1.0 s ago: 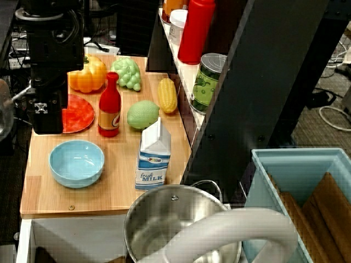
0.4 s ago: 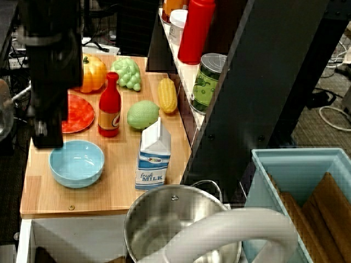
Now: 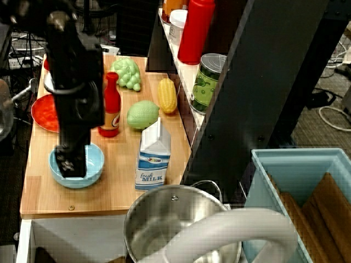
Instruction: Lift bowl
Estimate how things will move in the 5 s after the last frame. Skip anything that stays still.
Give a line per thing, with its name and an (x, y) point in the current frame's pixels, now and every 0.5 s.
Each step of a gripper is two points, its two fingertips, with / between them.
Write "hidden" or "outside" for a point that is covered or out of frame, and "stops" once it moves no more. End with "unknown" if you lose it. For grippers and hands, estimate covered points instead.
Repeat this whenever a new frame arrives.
light blue bowl: (76, 163) (76, 163) (76, 163) (76, 163) (76, 163) (77, 162) (81, 158) (85, 154) (85, 134) (83, 109) (81, 84)
black robot gripper: (74, 175)/(78, 144) (86, 175)/(90, 145) (81, 176)/(85, 146) (78, 183)/(81, 152) (73, 179)/(77, 150) (81, 186)/(83, 159) (90, 181)/(90, 163) (93, 175)/(92, 165) (91, 150)/(90, 142) (89, 121)/(88, 112) (87, 91)/(86, 83)

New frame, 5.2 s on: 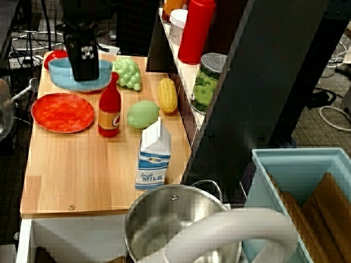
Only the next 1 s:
light blue bowl: (80, 74) (79, 69) (81, 58)
black robot gripper: (87, 79)/(86, 71) (85, 74)/(84, 66) (87, 61)/(86, 54)

